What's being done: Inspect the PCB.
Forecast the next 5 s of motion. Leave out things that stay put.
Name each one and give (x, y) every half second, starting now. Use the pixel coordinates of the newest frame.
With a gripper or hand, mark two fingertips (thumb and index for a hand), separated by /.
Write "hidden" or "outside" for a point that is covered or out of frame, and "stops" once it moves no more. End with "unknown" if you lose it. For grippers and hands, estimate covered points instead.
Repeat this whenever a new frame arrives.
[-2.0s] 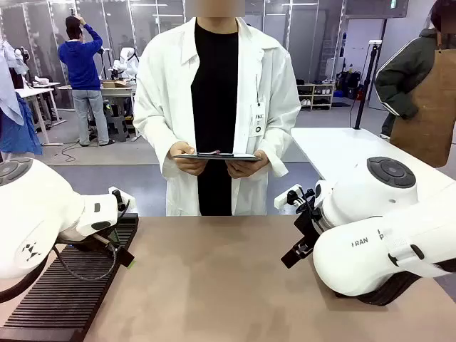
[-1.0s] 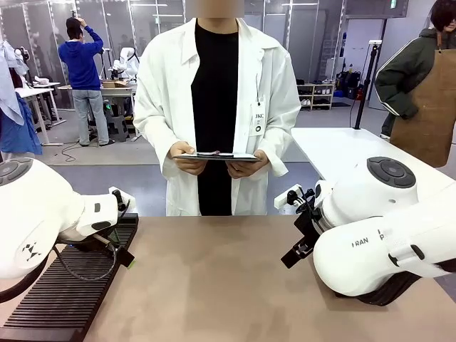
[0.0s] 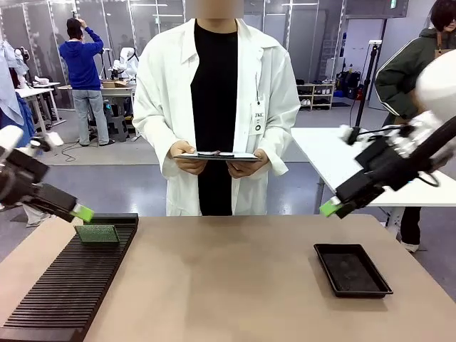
robot's left gripper: (90, 217)/(75, 217) outside outside outside outside (12, 208)/outside (81, 233)/(75, 210) (80, 243)/(77, 218) (79, 244)/(79, 219) (68, 243)/(82, 219) (65, 248)/(80, 225)
robot's right gripper: (339, 217)/(326, 213) (410, 219)/(410, 196) outside stops

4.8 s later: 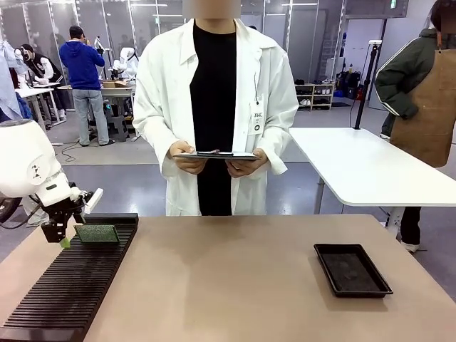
green circuit board: (97, 234) (97, 234) (97, 234) (97, 233) (96, 229) (96, 212) (101, 201) (107, 199) (114, 196) (123, 191) (133, 186)
hand on the right: (256, 152)/(230, 161) (256, 152)/(230, 161) (256, 152)/(230, 160) (256, 152)/(230, 161) (256, 152)/(230, 162) (256, 153)/(230, 163) (252, 153)/(230, 162) (245, 152)/(229, 160) (239, 151)/(229, 159) stops
robot's left gripper: (66, 245)/(81, 223) (70, 244)/(84, 223) (85, 233)/(86, 232) (86, 235)/(89, 230) (88, 231)/(88, 231) (86, 207)/(86, 207) (99, 209)/(98, 209) (106, 211)/(106, 211) (107, 205)/(107, 205) (128, 184)/(128, 185) (134, 184)/(134, 185)

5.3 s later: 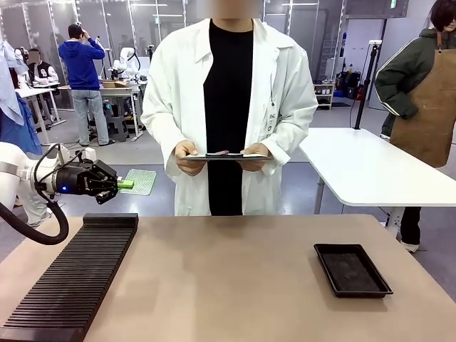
green circuit board: (138, 182) (138, 182) (138, 182) (138, 182) (138, 182) (139, 182) (139, 182) (143, 178) (179, 145) (209, 125) (225, 132)
clipboard with paper: (226, 157) (229, 156) (232, 155) (241, 155) (250, 153) (249, 149) (242, 152) (234, 157) (230, 160) stops
dark red pen: (223, 152) (226, 151) (230, 150) (239, 150) (247, 150) (247, 146) (239, 148) (229, 154) (226, 157) (223, 152) (227, 154)
hand on the left: (196, 152)/(204, 162) (199, 152)/(210, 162) (193, 153)/(206, 164) (150, 161)/(166, 170) (123, 173)/(132, 175) (136, 172)/(139, 174) (136, 172)/(145, 168) (140, 168)/(149, 165) (168, 136)/(172, 141) (191, 118)/(195, 126) (206, 126)/(211, 133)
hand on the right: (242, 152)/(237, 161) (247, 151)/(240, 160) (251, 151)/(243, 159) (257, 150)/(248, 160) (259, 146)/(251, 158) (256, 142)/(247, 154) (252, 145)/(242, 156) (249, 151)/(244, 162) (248, 153)/(246, 166) stops
robot's left gripper: (134, 185)/(134, 186) (134, 185)/(134, 186) (134, 185)/(134, 186) (134, 185)/(134, 186) (134, 185)/(134, 186) (134, 185)/(134, 186) (134, 185)/(134, 186) (131, 176)/(132, 195) (130, 174)/(131, 196) (127, 171)/(128, 196) (123, 169)/(126, 195)

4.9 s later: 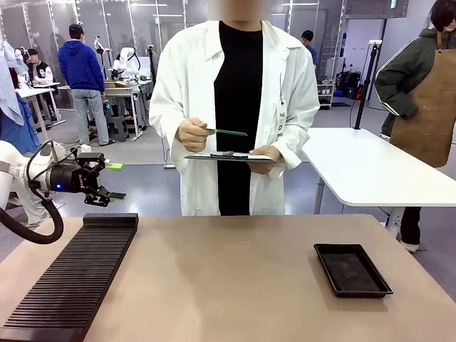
green circuit board: (224, 132) (227, 135) (232, 123) (235, 128) (239, 133) (250, 135) (278, 127) (288, 130) (288, 158) (284, 163) (287, 168)
clipboard with paper: (229, 157) (228, 159) (227, 160) (230, 161) (232, 162) (239, 163) (254, 164) (257, 167) (249, 171) (250, 169) (258, 171)
dark red pen: (227, 153) (226, 155) (225, 157) (227, 158) (229, 159) (235, 161) (249, 162) (253, 164) (246, 169) (247, 167) (255, 169)
hand on the left: (206, 125)/(210, 133) (207, 128)/(214, 135) (218, 126)/(212, 133) (221, 127)/(218, 133) (224, 127)/(225, 134) (237, 127)/(238, 134) (268, 127)/(267, 133) (272, 132)/(277, 138) (276, 155)/(273, 163) (270, 160)/(269, 167) (276, 164)/(275, 172)
hand on the right: (250, 152)/(247, 163) (250, 152)/(247, 165) (249, 154)/(248, 167) (251, 154)/(250, 168) (252, 155)/(252, 170) (256, 156)/(256, 171) (266, 156)/(266, 171) (268, 156)/(267, 172) (266, 155)/(261, 176) (265, 158)/(261, 177) (274, 162)/(268, 179)
robot's left gripper: (123, 169)/(126, 195) (102, 160)/(108, 189) (29, 171)/(45, 203) outside stops
robot's right gripper: outside outside outside outside outside outside outside outside outside outside (416, 229)/(416, 190)

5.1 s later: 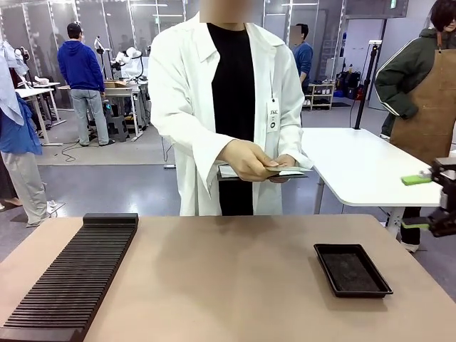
clipboard with paper: (260, 171) (264, 173) (266, 174) (266, 172) (264, 172) (263, 172) (263, 172) (263, 173) (260, 174) (255, 177) (252, 178)
dark red pen: (256, 170) (261, 172) (262, 172) (262, 171) (261, 170) (260, 170) (259, 171) (259, 171) (255, 173) (250, 176) (246, 178)
hand on the left: (277, 165)/(276, 172) (282, 168)/(279, 177) (283, 169)/(280, 177) (284, 167)/(281, 176) (280, 168)/(277, 177) (279, 168)/(276, 177) (279, 168)/(275, 177) (279, 168)/(275, 177) (279, 168)/(274, 178) (263, 157)/(269, 184) (240, 152)/(252, 183)
hand on the right: (276, 163)/(269, 180) (279, 165)/(273, 181) (281, 165)/(275, 182) (280, 165)/(275, 181) (278, 165)/(274, 180) (277, 165)/(274, 181) (276, 165)/(274, 181) (276, 165)/(274, 181) (274, 165)/(271, 182) (268, 166)/(268, 181) (261, 167)/(264, 181)
robot's right gripper: (405, 224)/(404, 184) (345, 207)/(341, 165) (318, 199)/(316, 156) (305, 197)/(305, 154) (291, 179)/(291, 170) (286, 178)/(287, 169) (285, 175)/(285, 174) stops

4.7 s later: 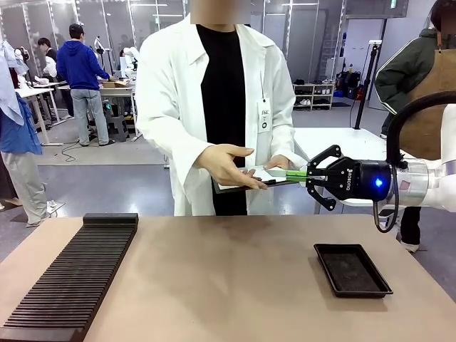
green circuit board: (288, 173) (288, 173) (288, 173) (302, 175) (331, 190) (354, 216) (361, 237) (363, 253) (360, 255) (356, 256) (351, 258)
clipboard with paper: (253, 178) (252, 179) (248, 180) (231, 173) (225, 170) (224, 171) (223, 172) (225, 172) (237, 172) stops
dark red pen: (247, 177) (245, 178) (242, 180) (226, 170) (224, 152) (222, 147) (221, 149) (223, 148) (222, 148) (217, 148) (206, 148)
hand on the left: (253, 150)/(266, 187) (231, 152)/(243, 180) (221, 163)/(222, 172) (224, 167)/(220, 171) (227, 152)/(223, 156) (224, 143)/(224, 151) (223, 146)/(223, 154) (225, 147)/(225, 154) (223, 145)/(223, 152) (218, 144)/(217, 151) (207, 145)/(208, 151)
hand on the right: (264, 167)/(266, 181) (259, 167)/(263, 181) (256, 168)/(260, 181) (247, 163)/(252, 176) (245, 161)/(250, 176) (245, 161)/(249, 177) (241, 162)/(245, 177) (239, 162)/(243, 177) (249, 162)/(253, 176) (254, 163)/(258, 176) (252, 163)/(257, 176)
robot's right gripper: (285, 175)/(285, 174) (285, 175)/(285, 174) (285, 175)/(285, 174) (294, 173)/(295, 172) (339, 200)/(339, 199) (359, 223)/(359, 222) (365, 252)/(365, 251) (367, 263)/(367, 262) (367, 263)/(366, 262) (356, 267)/(355, 267) (350, 269)/(349, 268)

